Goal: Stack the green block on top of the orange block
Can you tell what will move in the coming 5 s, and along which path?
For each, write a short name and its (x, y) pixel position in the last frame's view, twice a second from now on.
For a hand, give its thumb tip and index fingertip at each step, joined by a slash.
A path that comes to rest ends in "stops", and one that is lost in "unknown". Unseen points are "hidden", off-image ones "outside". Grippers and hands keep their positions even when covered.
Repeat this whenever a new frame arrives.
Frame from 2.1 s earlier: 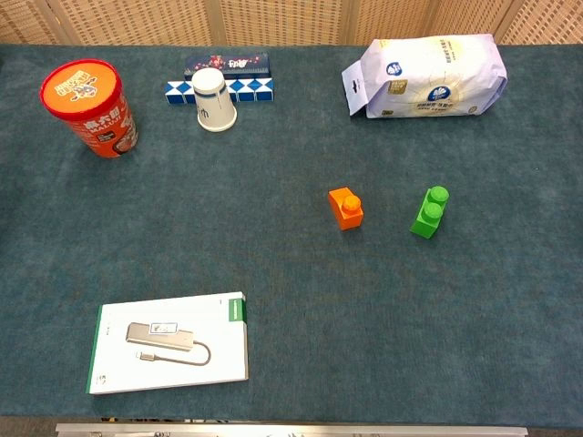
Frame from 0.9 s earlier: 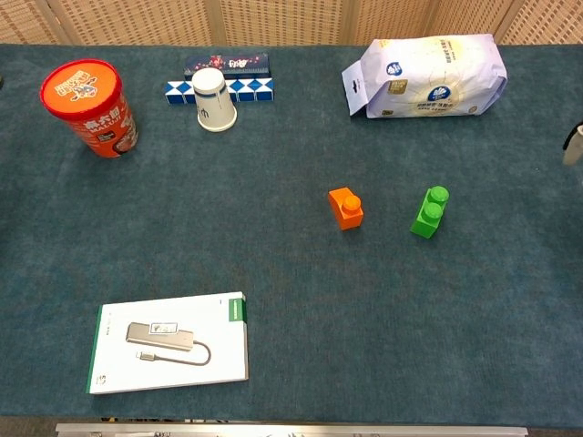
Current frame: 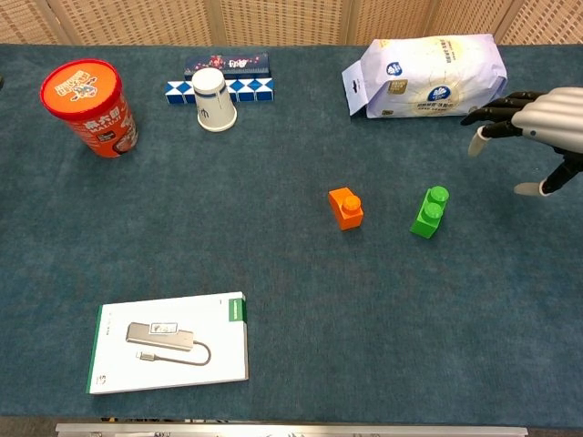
green block: (430, 212) (430, 212) (430, 212) (430, 212) (430, 212) (432, 213) (433, 210) (426, 196) (416, 178) (402, 165) (387, 166)
silver and black robot hand: (516, 189)/(473, 154) (494, 192)/(447, 164) (465, 200)/(418, 176) (450, 213)/(400, 191) (448, 218)/(404, 199) (446, 219)/(415, 204) (442, 214)/(422, 201) (437, 201)/(416, 188) (427, 184)/(405, 169) (412, 172)/(393, 155) (395, 174)/(379, 155)

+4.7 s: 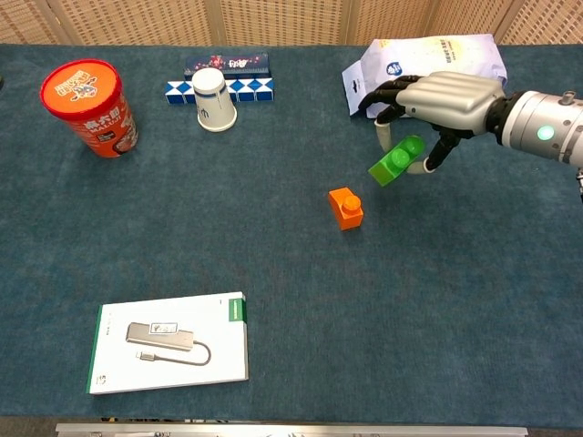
green block: (396, 161) (381, 170) (373, 173) (371, 174) (369, 178) (372, 184) (370, 188) (369, 190) stops
silver and black robot hand: (405, 168)/(387, 150) (389, 178)/(374, 158) (379, 182)/(367, 161) (377, 183)/(365, 161) (375, 187)/(363, 165) (378, 191)/(366, 170) (376, 196)/(364, 175) (376, 198)/(364, 177) (376, 199)/(364, 178) stops

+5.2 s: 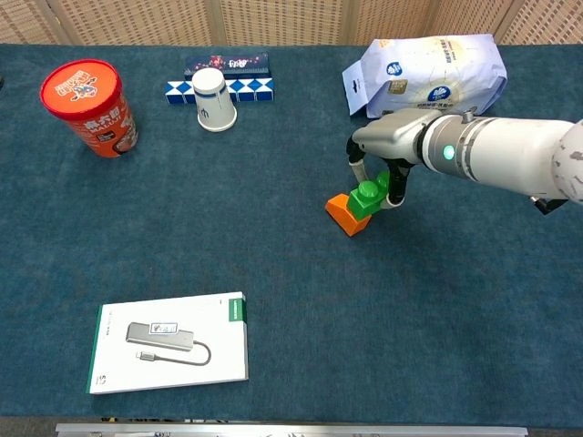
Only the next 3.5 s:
silver and black robot hand: (379, 203)/(364, 183) (381, 206)/(367, 186) (377, 207)/(362, 188) (375, 207)/(343, 178) (384, 199)/(344, 161) (418, 176)/(372, 128) (514, 155)/(477, 85) outside

